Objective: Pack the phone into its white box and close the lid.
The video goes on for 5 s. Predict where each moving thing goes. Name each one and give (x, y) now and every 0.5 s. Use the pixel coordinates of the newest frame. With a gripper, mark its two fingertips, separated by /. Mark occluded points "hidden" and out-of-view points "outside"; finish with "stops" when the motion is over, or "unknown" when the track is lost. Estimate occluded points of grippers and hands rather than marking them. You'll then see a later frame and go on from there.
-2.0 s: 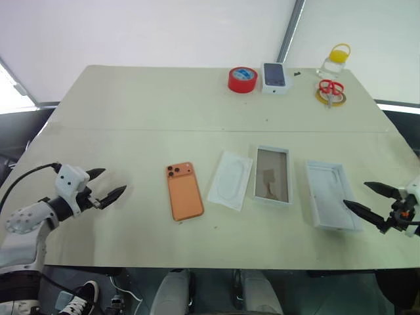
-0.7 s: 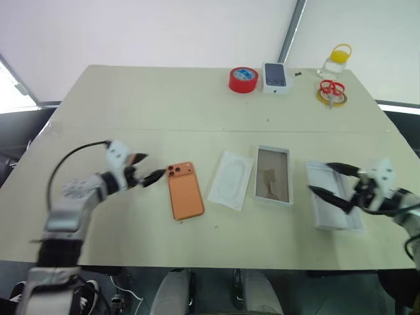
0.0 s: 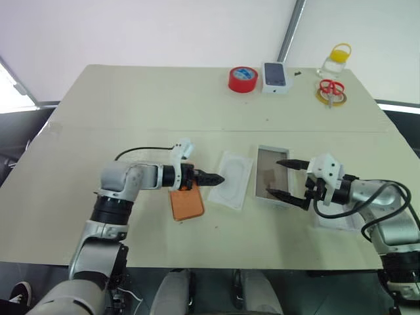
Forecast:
white insert tray: (230, 180) (232, 181) (237, 179) (224, 154) (224, 134) (234, 143) (238, 159) (236, 166) (238, 171) stops
white box base with brown interior: (273, 176) (273, 176) (273, 176) (270, 174) (250, 167) (241, 170) (238, 171) stops
left gripper: (225, 179)/(222, 180) (230, 179)/(227, 180) (226, 176)/(224, 177) (214, 156)/(212, 157) (213, 137)/(211, 138) (222, 147)/(220, 148) (226, 160)/(224, 161) (229, 162)/(227, 163) (210, 163)/(205, 163) (178, 164)/(168, 162) (171, 165)/(159, 163)
right gripper: (266, 190)/(276, 162) (262, 190)/(273, 163) (260, 192)/(271, 164) (264, 202)/(266, 189) (245, 196)/(248, 192) (245, 205)/(246, 185) (271, 191)/(276, 169) (268, 188)/(274, 166) (252, 181)/(257, 166) (231, 175)/(232, 172) (231, 174)/(231, 172)

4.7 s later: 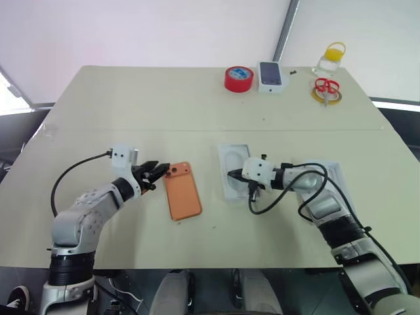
left gripper: (171, 164)/(159, 161) (171, 165)/(159, 163) (172, 166)/(160, 164) (175, 165)/(163, 163) (177, 164)/(165, 162) (178, 162)/(167, 161) (172, 164)/(164, 164) (166, 179)/(162, 181) (171, 192)/(167, 195) (177, 188)/(173, 192) (186, 184)/(182, 188)
right gripper: (227, 174)/(228, 173) (233, 174)/(234, 172) (238, 173)/(239, 171) (237, 171)/(237, 169) (245, 168)/(246, 166) (264, 172)/(265, 170) (256, 173)/(257, 171) (229, 162)/(230, 160) (197, 177)/(198, 175) (200, 181)/(200, 179) (199, 182)/(200, 180)

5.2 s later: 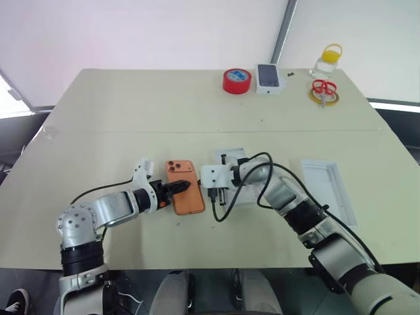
orange phone: (185, 187) (183, 186) (175, 172) (178, 163) (180, 155) (185, 145) (204, 147) (218, 154) (220, 157) (220, 159) (220, 161)
white insert tray: (238, 175) (234, 175) (236, 174) (233, 172) (230, 170) (225, 164) (219, 159) (219, 159) (219, 160) (220, 160) hidden
white box base with brown interior: (238, 177) (234, 177) (236, 175) (233, 173) (230, 171) (225, 165) (219, 161) stops
left gripper: (191, 183)/(187, 186) (186, 186)/(183, 188) (178, 173)/(176, 175) (181, 164)/(178, 166) (184, 156)/(181, 158) (189, 146)/(186, 148) (207, 149)/(204, 151) (222, 150)/(219, 152) (224, 152)/(220, 155) (222, 155)/(217, 157) (201, 133)/(198, 136)
right gripper: (198, 182)/(198, 180) (196, 183)/(196, 181) (198, 175)/(199, 167) (210, 183)/(210, 176) (221, 191)/(222, 185) (225, 191)/(226, 187) (221, 199)/(222, 179) (239, 187)/(244, 164) (242, 184)/(247, 161) (239, 185)/(244, 163) (242, 182)/(247, 165)

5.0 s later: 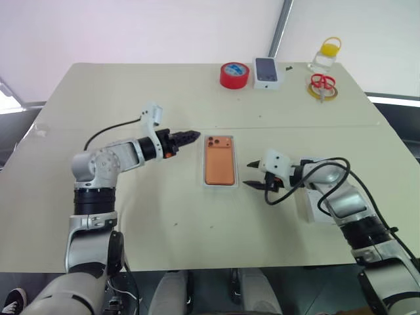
orange phone: (220, 161) (221, 161) (248, 177) (265, 189) (269, 193) stops
white box base with brown interior: (220, 161) (222, 161) (249, 178) (266, 191) (269, 194) stops
white box lid with orange phone picture: (325, 190) (327, 191) (331, 194) (332, 195) (335, 194) (343, 195) (349, 196) (349, 196) (348, 195) (346, 193) (342, 186)
left gripper: (201, 133)/(198, 136) (186, 154)/(184, 154) (225, 177)/(223, 176) (245, 188)/(244, 187) (240, 182)/(236, 179) (215, 169)/(207, 159) (194, 181)/(183, 159) (199, 193)/(192, 166) (209, 201)/(205, 170) (218, 204)/(211, 173) (219, 199)/(213, 174)
right gripper: (242, 182)/(247, 165) (241, 163)/(242, 161) (266, 178)/(267, 176) (283, 192)/(283, 190) (293, 196)/(294, 191) (305, 192)/(309, 182) (314, 175)/(336, 157) (313, 187)/(338, 175) (313, 199)/(335, 192) (321, 199)/(330, 196) (320, 192)/(325, 190)

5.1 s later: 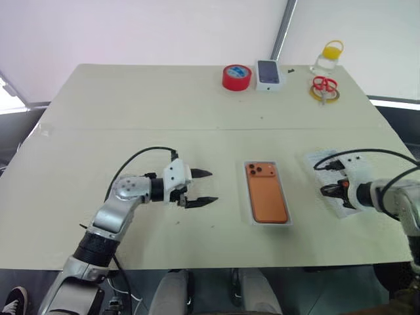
white box lid with orange phone picture: (341, 184) (281, 140) (249, 176) (234, 193) (243, 183) (259, 192) (261, 192) (264, 193) (274, 194) (278, 196) (275, 197)
left gripper: (219, 198)/(213, 174) (210, 176)/(209, 174) (212, 166)/(211, 165) (220, 176)/(219, 175) (233, 173)/(232, 172) (257, 173)/(255, 171) (224, 170)/(222, 169) (243, 181)/(241, 180) (250, 184)/(249, 182) (267, 150)/(266, 148) (247, 170)/(243, 166)
right gripper: (320, 190)/(324, 188) (266, 145)/(270, 146) (240, 179)/(244, 180) (226, 191)/(230, 192) (232, 175)/(236, 177) (285, 159)/(291, 165) (291, 169)/(293, 167) (285, 172)/(287, 171) (287, 175)/(289, 173) (280, 173)/(282, 172) (273, 193)/(277, 187)

